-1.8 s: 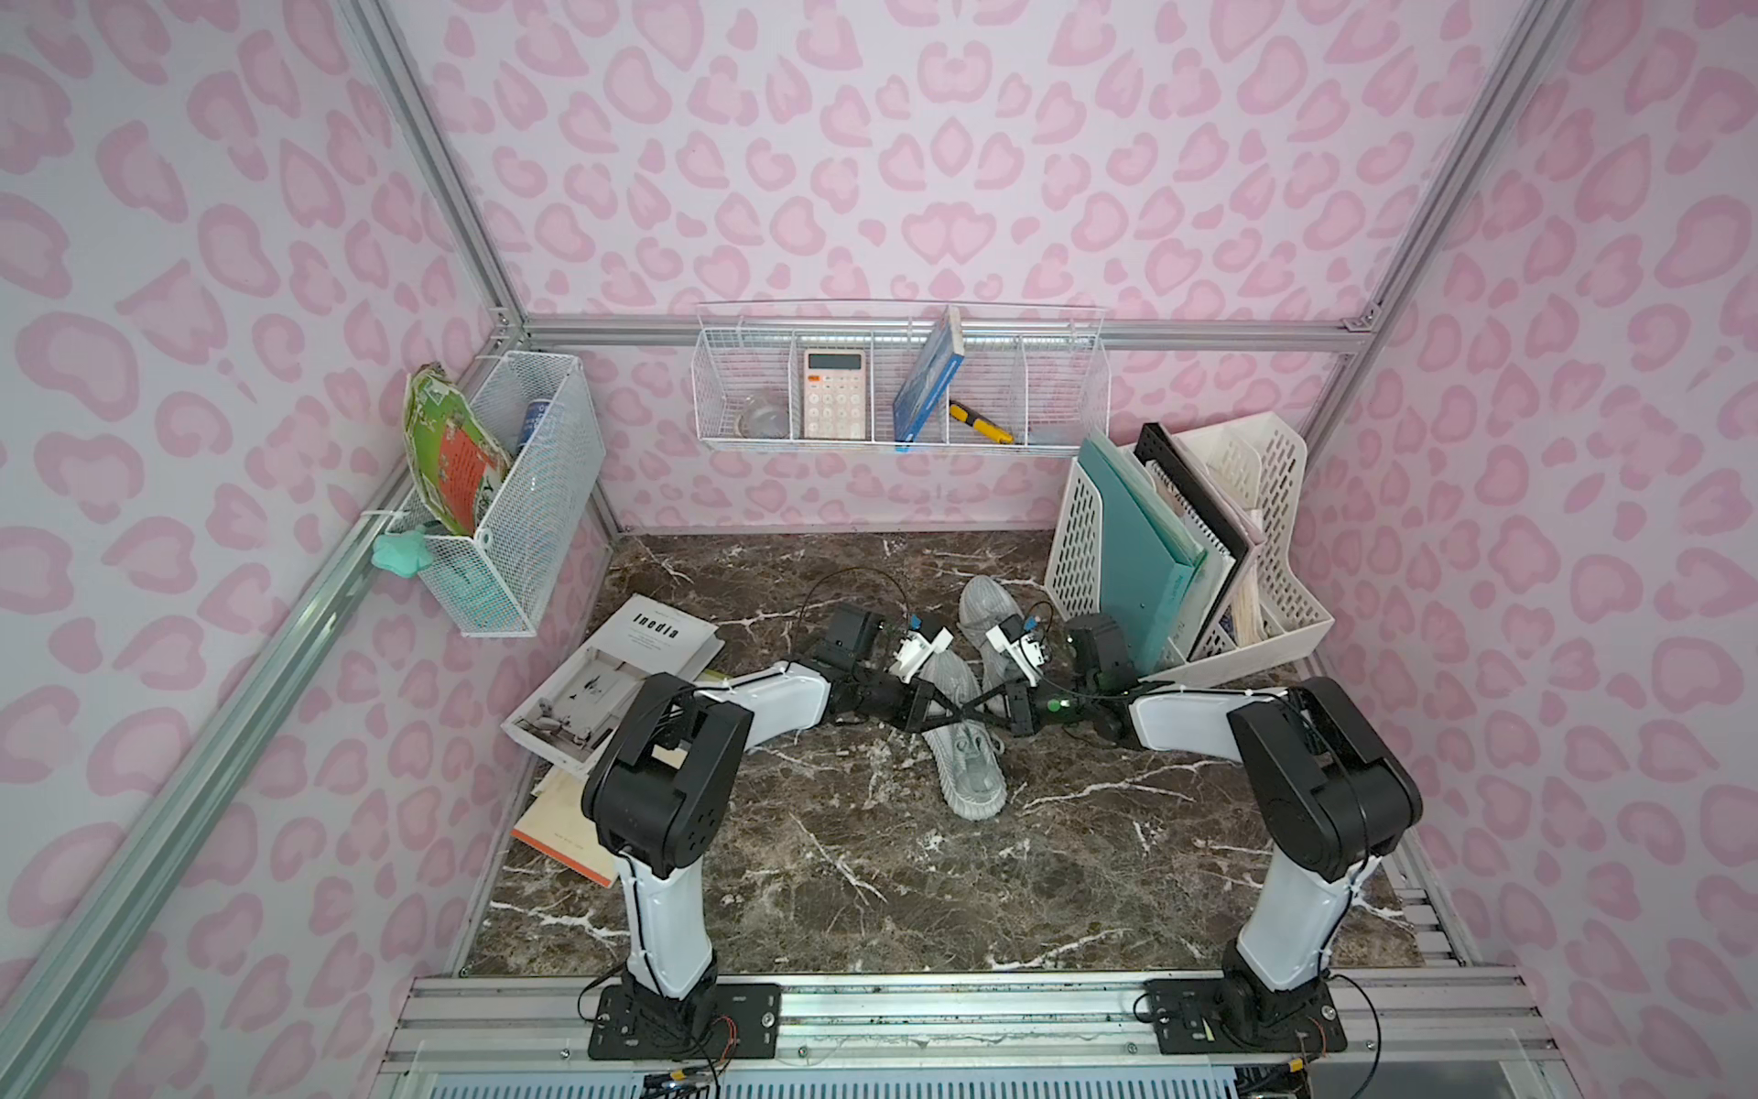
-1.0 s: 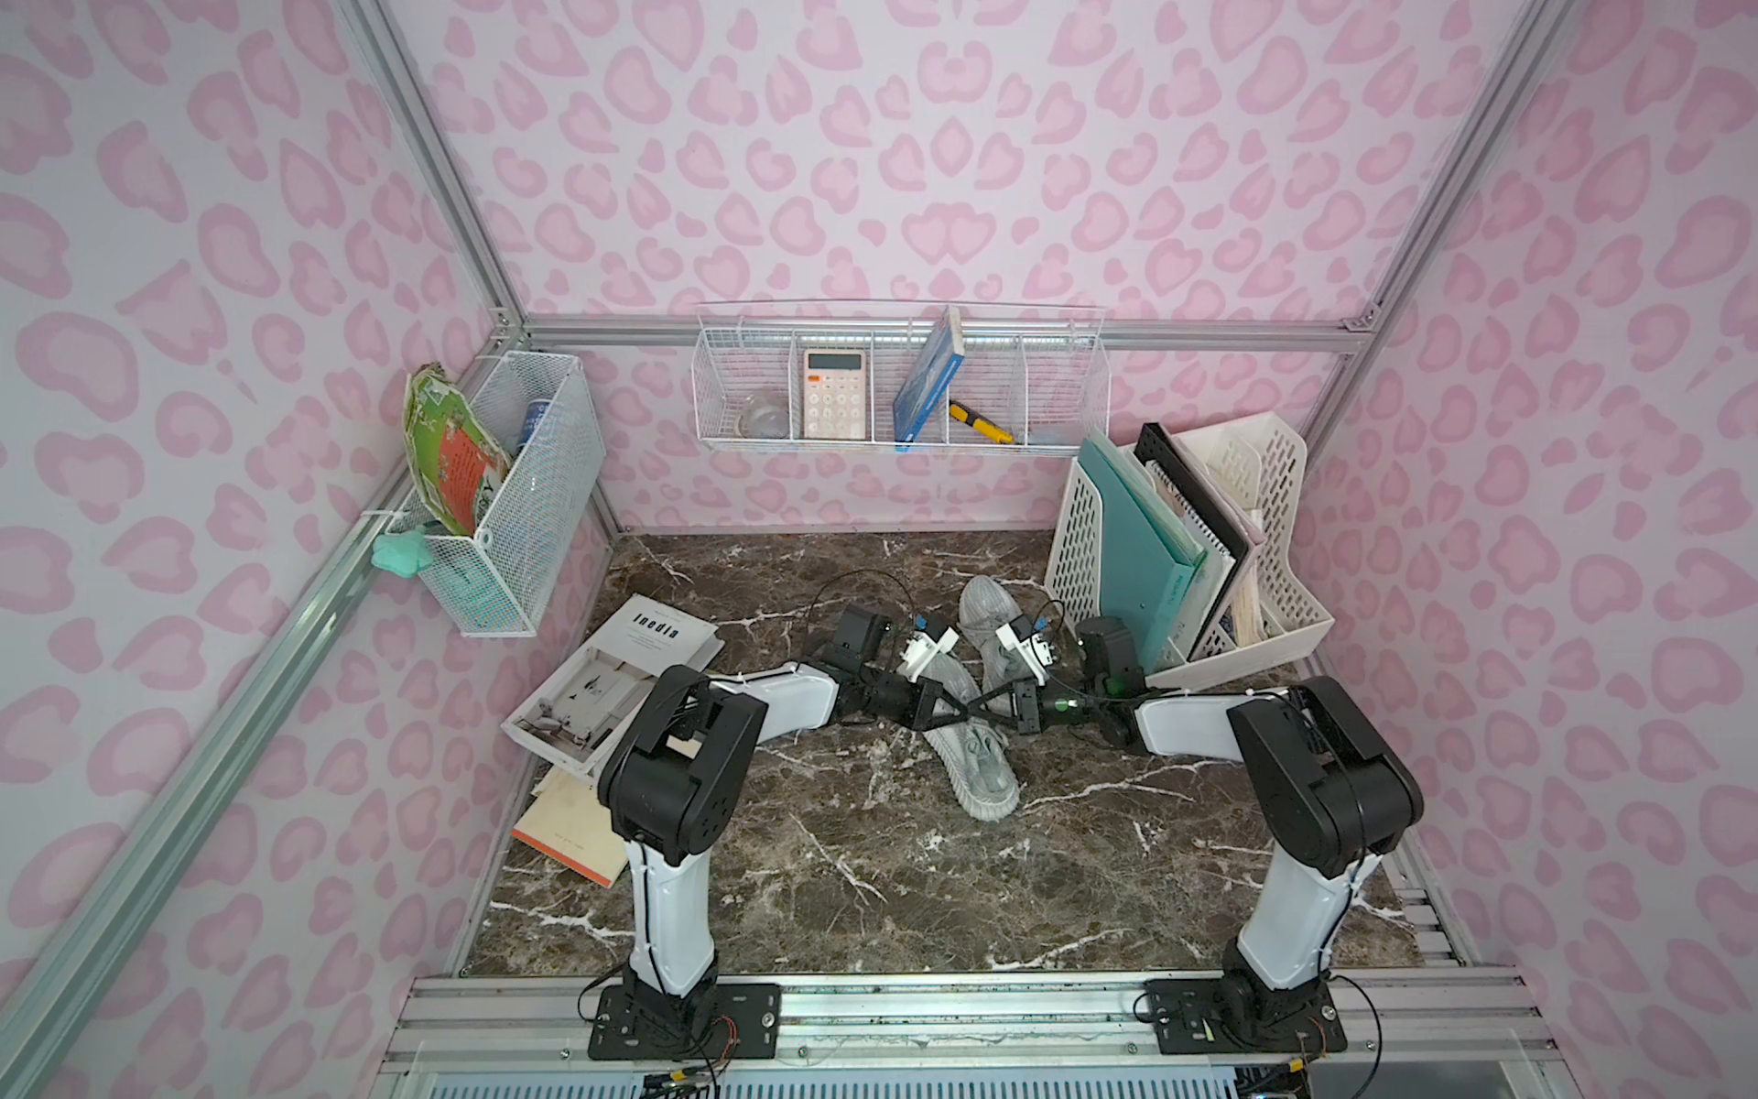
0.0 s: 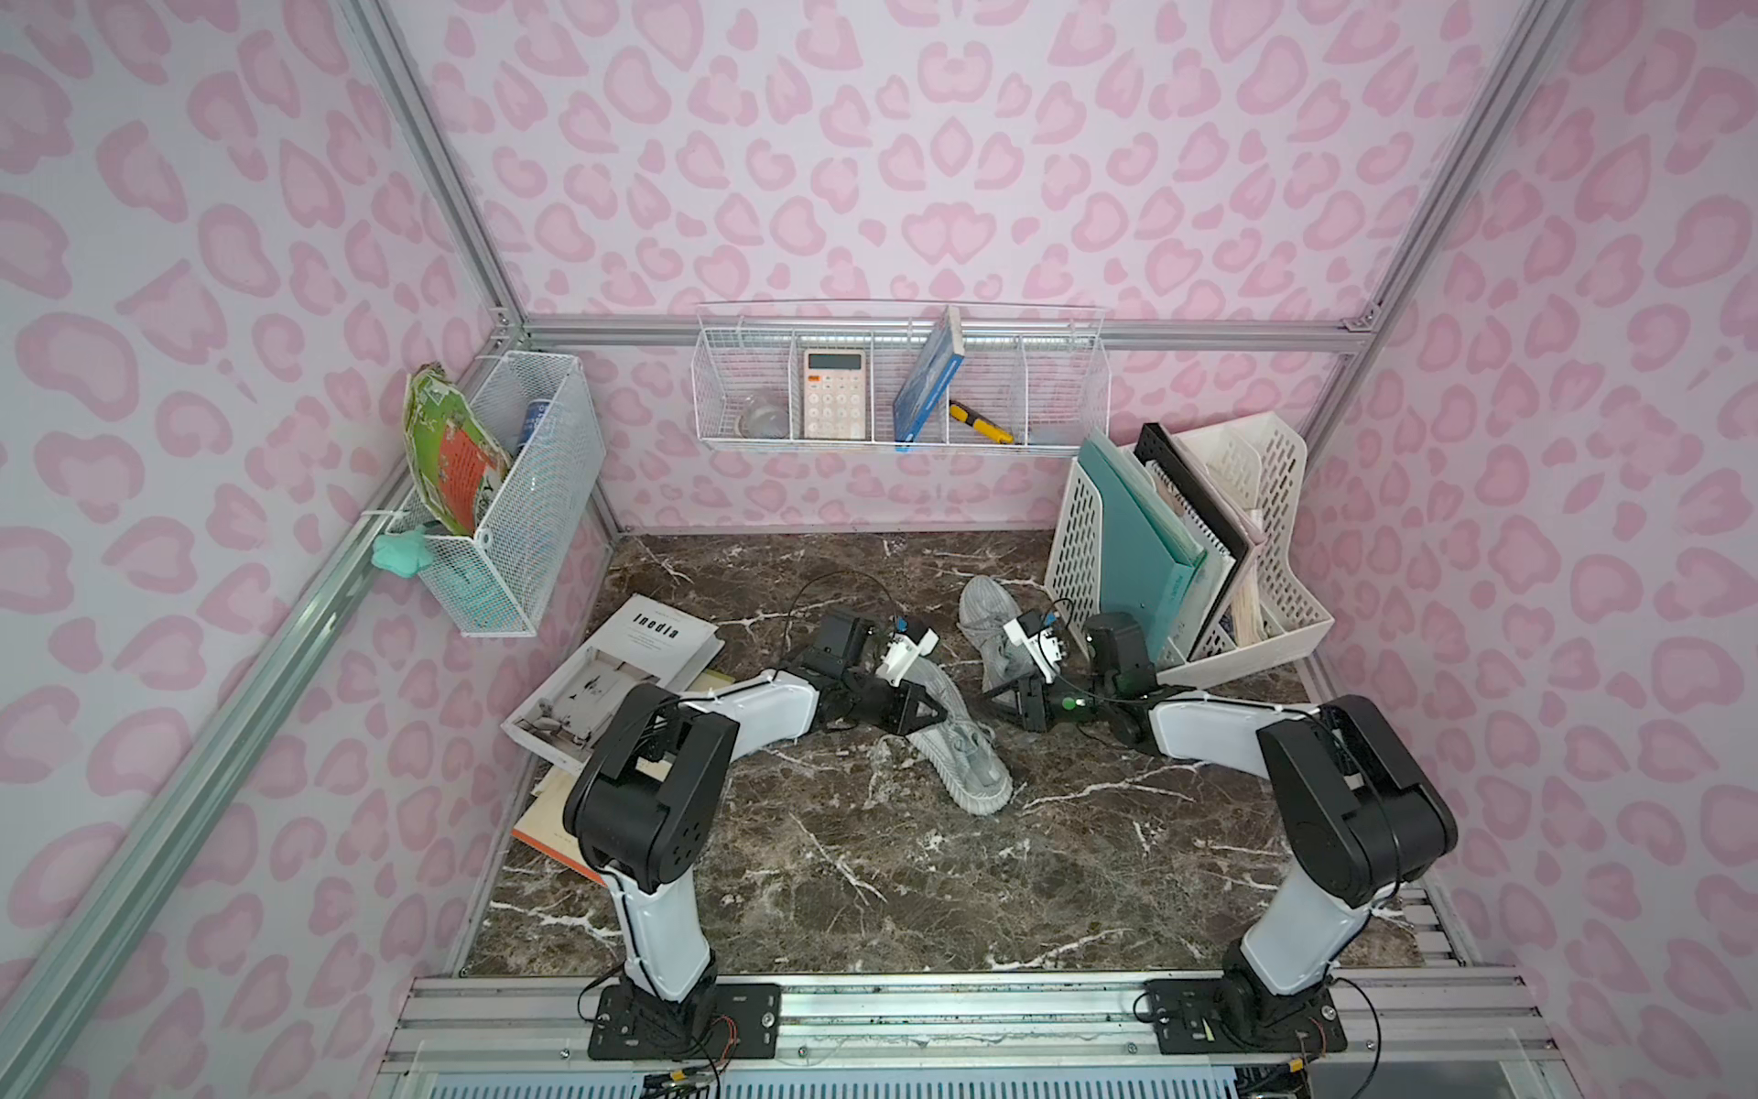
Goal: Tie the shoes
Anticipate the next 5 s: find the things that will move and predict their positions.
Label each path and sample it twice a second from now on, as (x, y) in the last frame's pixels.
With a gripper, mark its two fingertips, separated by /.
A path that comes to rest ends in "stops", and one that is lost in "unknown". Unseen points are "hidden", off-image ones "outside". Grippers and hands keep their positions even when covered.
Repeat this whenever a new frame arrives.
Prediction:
robot's right gripper: (974, 705)/(979, 702) (971, 741)/(973, 740) (977, 726)/(981, 725) (952, 712)/(957, 712) stops

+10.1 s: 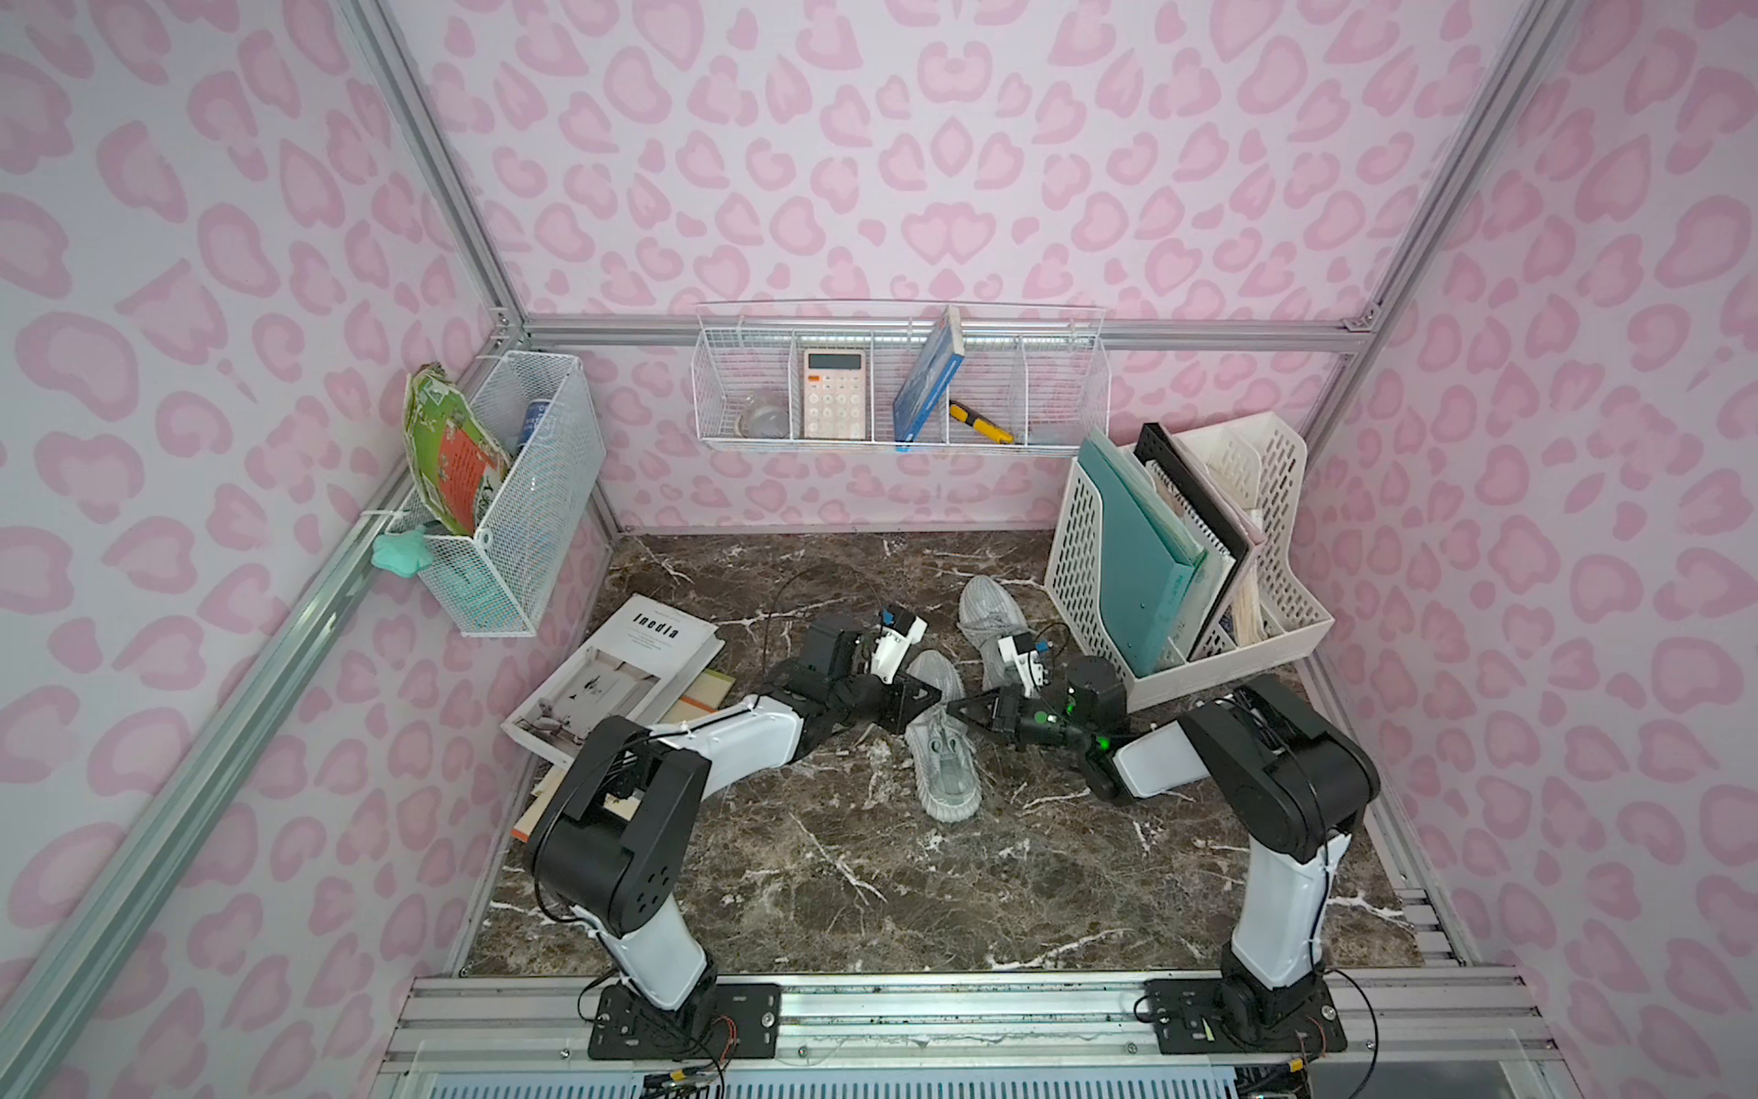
robot's left gripper: (939, 692)/(941, 693) (918, 704)/(919, 704) (901, 721)/(902, 721) stops
robot's right gripper: (950, 707)/(950, 707) (966, 705)/(966, 705) (976, 715)/(976, 715) (988, 720)/(988, 720) (946, 708)/(962, 712) (935, 712)/(952, 723) (934, 711)/(940, 715) (942, 697)/(942, 697) (940, 709)/(960, 716) (928, 716)/(941, 723) (925, 708)/(933, 712)

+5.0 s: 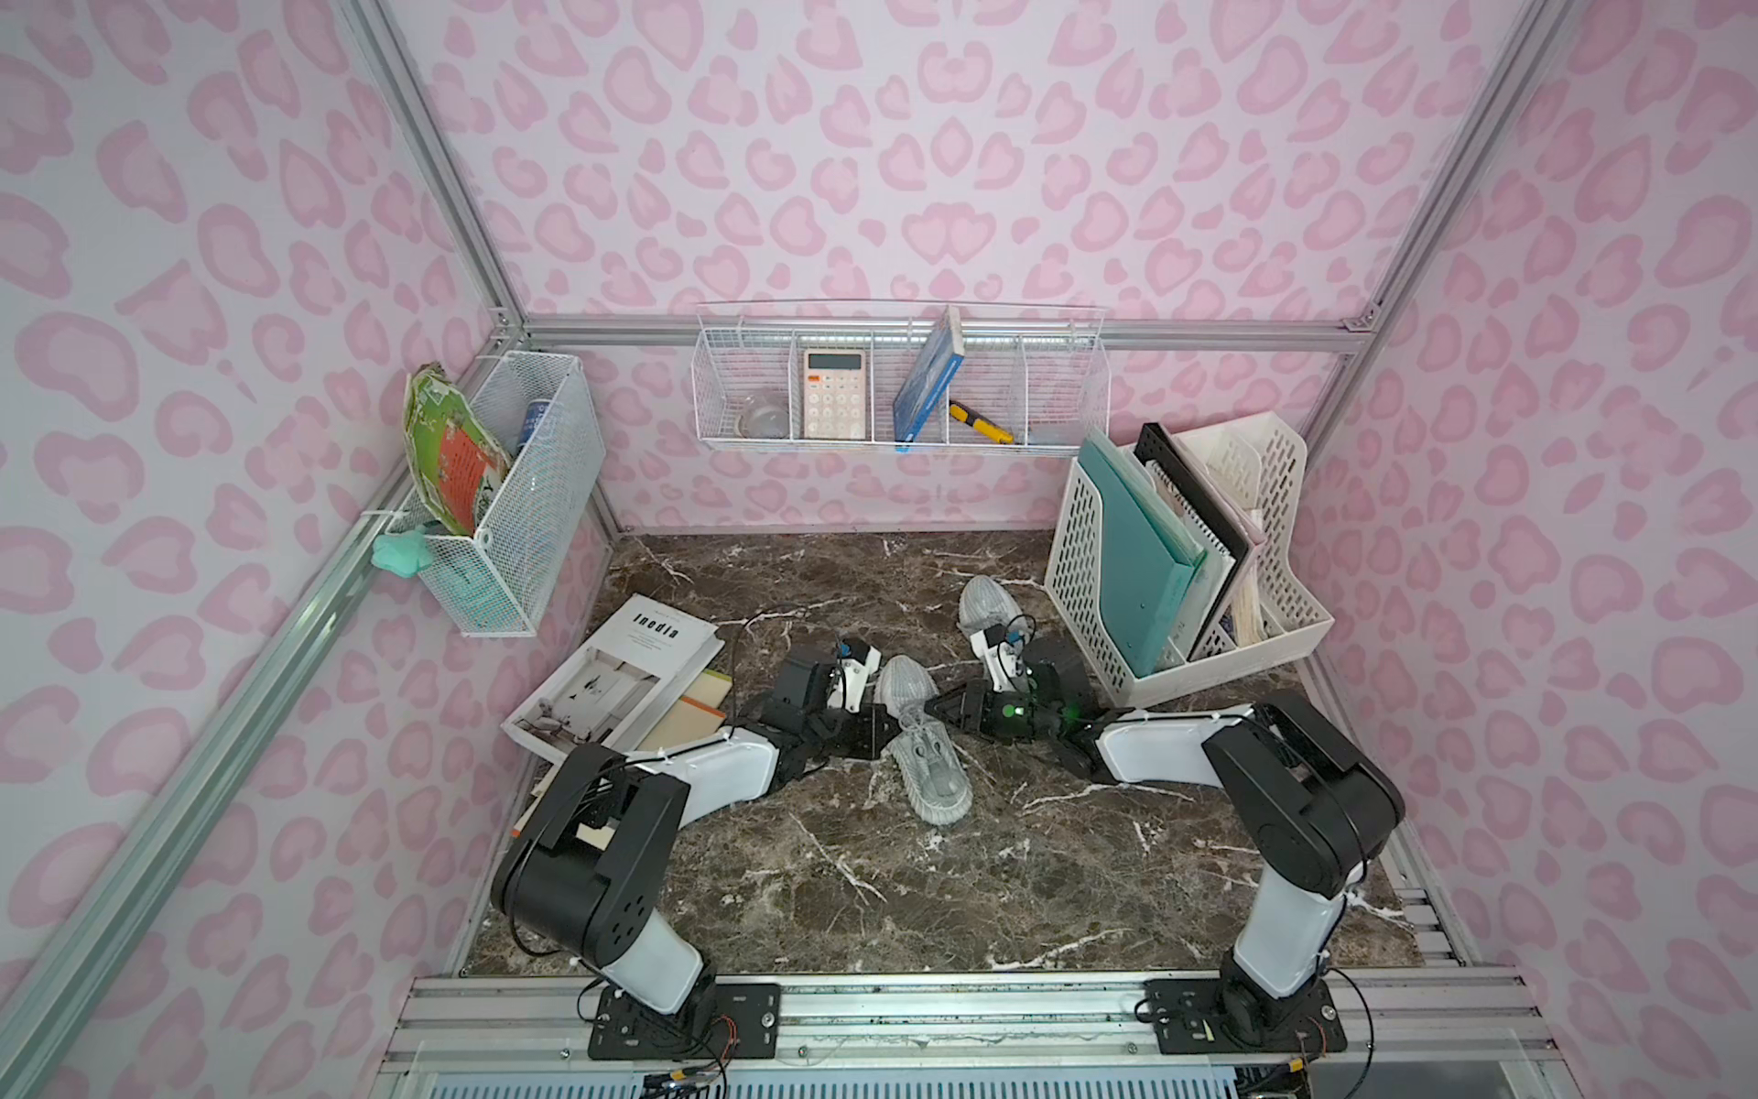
robot's left gripper: (902, 725)/(903, 725) (901, 726)/(902, 726) (894, 728)/(895, 728) (886, 728)/(887, 728) (880, 728)/(881, 728) (876, 730)/(877, 730) (872, 732)/(874, 732) (873, 722)/(874, 722) (870, 732)/(872, 732) (869, 737)/(885, 735) (839, 720)/(875, 716)
robot's right gripper: (925, 707)/(933, 711) (928, 702)/(928, 702) (947, 702)/(947, 702) (959, 707)/(959, 707) (969, 708)/(969, 708) (975, 707)/(975, 707) (979, 706)/(979, 706) (979, 701)/(979, 701) (980, 704)/(980, 704) (980, 683)/(991, 681) (945, 737)/(967, 726)

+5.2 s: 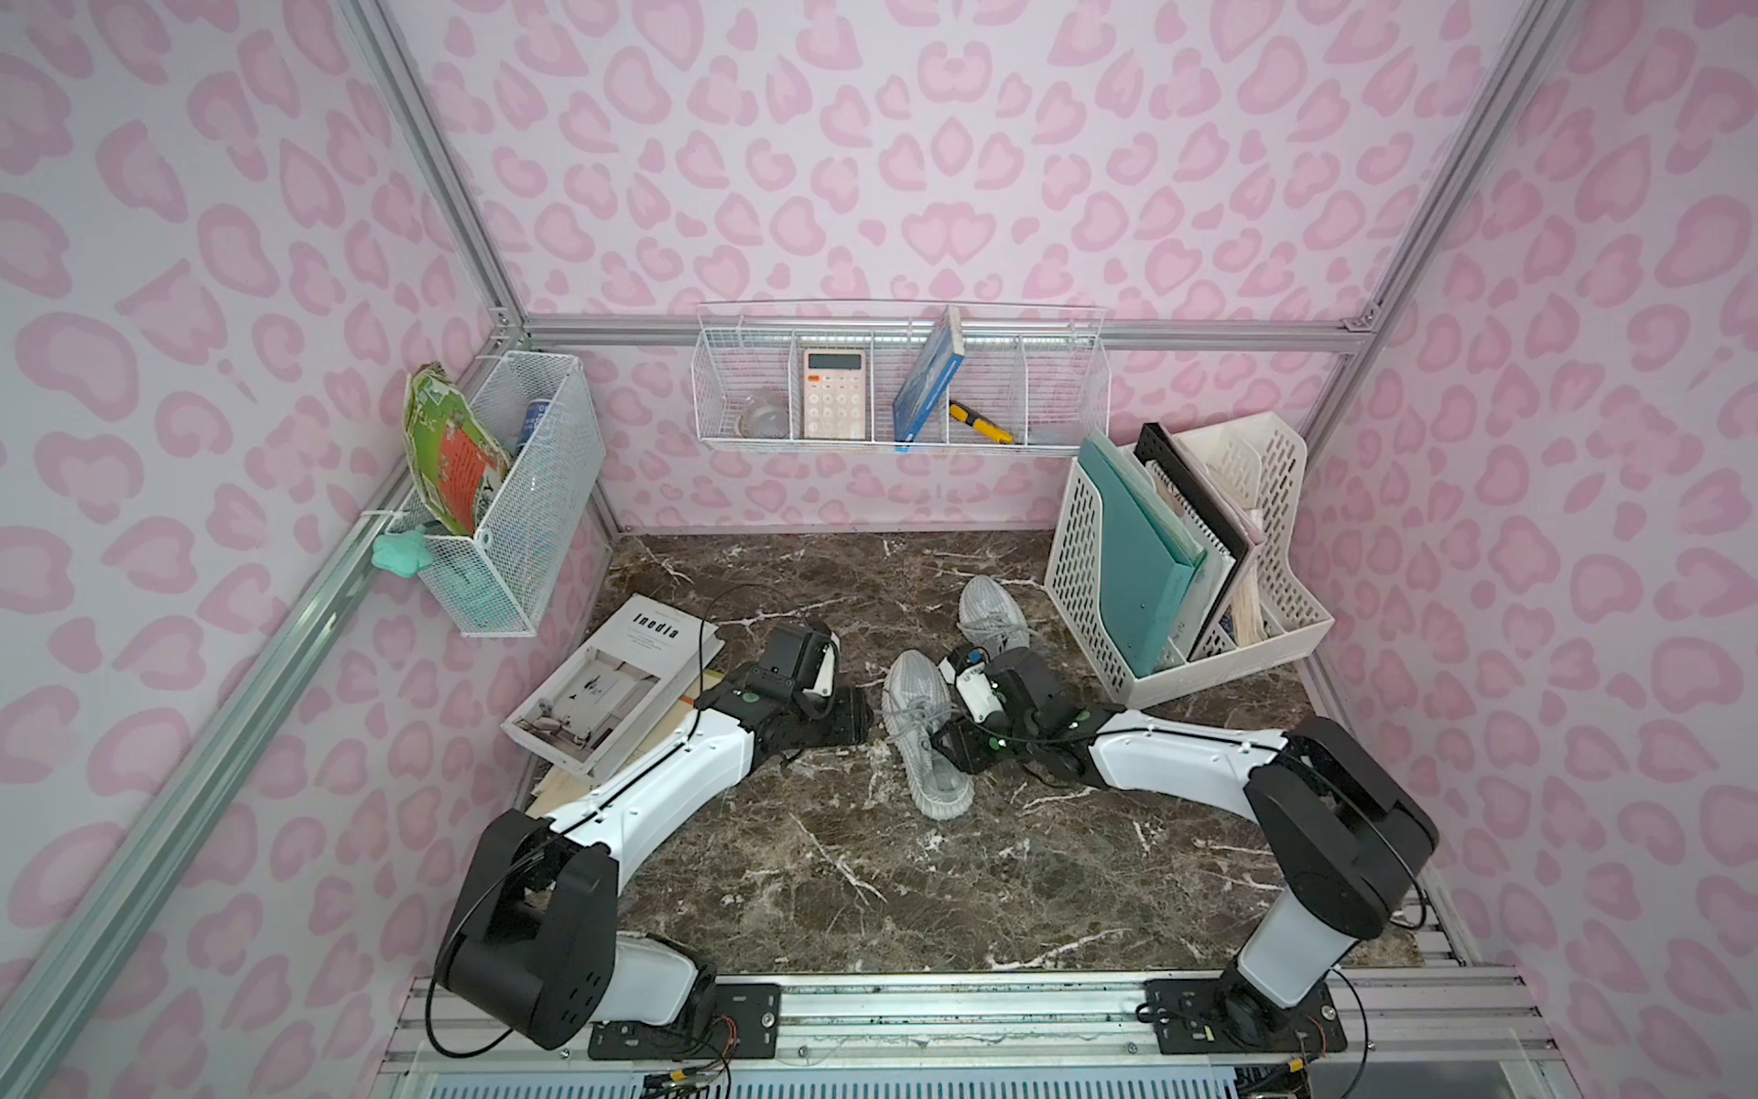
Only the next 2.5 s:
grey lace-up shoe: (926, 734) (926, 692) stops
robot's left gripper: (836, 717)/(874, 713) (827, 710)/(867, 707) (706, 681)/(780, 664) (659, 703)/(729, 688) (664, 693)/(728, 679) (671, 686)/(734, 673)
robot's right gripper: (934, 739)/(953, 730) (925, 684)/(947, 682) (1065, 653)/(1130, 652) (1219, 703)/(1295, 723) (1193, 687)/(1263, 698) (1191, 682)/(1261, 692)

